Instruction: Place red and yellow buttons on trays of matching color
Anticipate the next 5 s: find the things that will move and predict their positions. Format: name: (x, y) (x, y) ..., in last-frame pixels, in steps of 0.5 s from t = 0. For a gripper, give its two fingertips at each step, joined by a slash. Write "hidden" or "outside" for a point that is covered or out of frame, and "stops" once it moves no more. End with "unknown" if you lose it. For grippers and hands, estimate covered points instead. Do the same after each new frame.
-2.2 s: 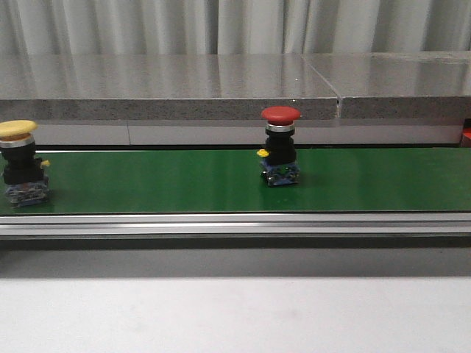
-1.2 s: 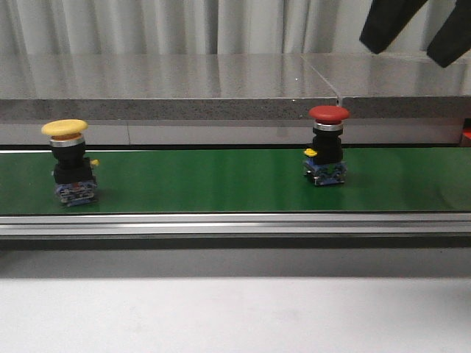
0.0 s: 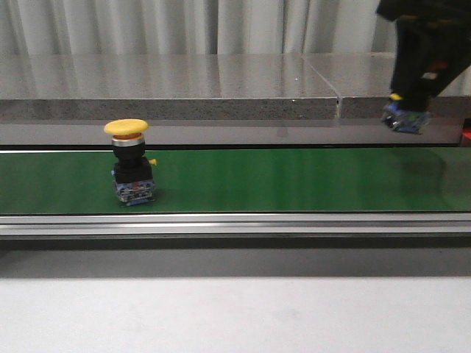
yellow push button: (131, 162) (157, 162) (183, 162) (204, 162) (231, 161) (257, 161) (282, 161) (310, 160) (335, 160) (359, 160) (388, 160)
robot's right gripper: (416, 93)/(442, 93) outside outside outside outside outside outside outside outside (414, 9)/(462, 18) (381, 84)/(428, 87)

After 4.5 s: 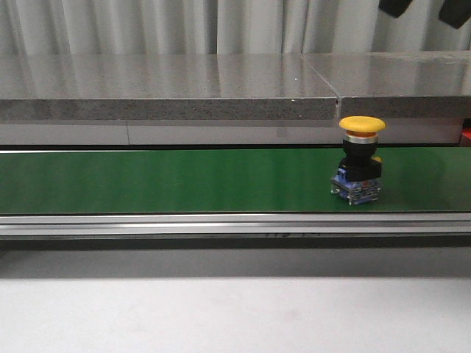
yellow push button: (359, 160) (388, 160) (416, 144) (444, 118) (468, 103) hidden hidden hidden hidden hidden hidden
robot's right gripper: (414, 9)/(462, 18) (381, 84)/(428, 87) (398, 129)/(441, 125) (427, 139)/(455, 135) outside outside stops

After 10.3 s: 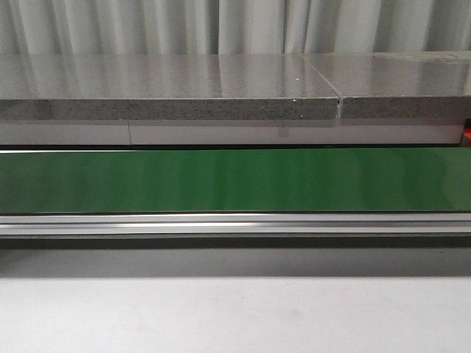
red push button: hidden hidden hidden hidden hidden (3, 153) (16, 150) (34, 148) (58, 148) (81, 148) (103, 147)

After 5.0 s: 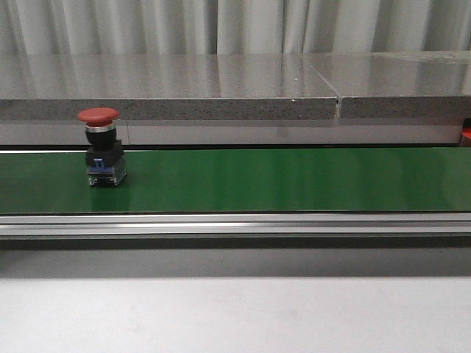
red push button: (103, 147) (126, 147) (149, 147) (173, 147) (196, 147) (220, 146) (243, 146) (267, 146) (279, 125) (353, 61) (467, 22)
yellow push button: hidden hidden hidden hidden hidden (22, 152) (40, 152) (62, 152) (85, 151) (108, 151) (133, 151)
robot's right gripper: outside outside outside outside outside (440, 26)/outside (305, 75)/(358, 69) (254, 118)/(299, 109) (271, 126)/(297, 120) (337, 29)/(366, 28) outside

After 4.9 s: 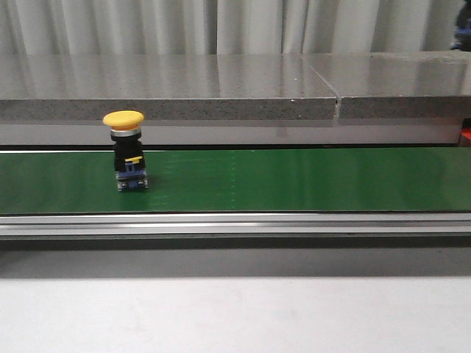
yellow push button: (128, 151) (152, 151) (175, 150) (198, 150) (221, 150) (244, 150) (268, 150) (292, 149) (316, 149) (340, 148) (357, 148)
robot's right gripper: outside outside outside outside outside outside outside outside (424, 27)/outside (345, 99)/(387, 101) (353, 130)/(379, 128)

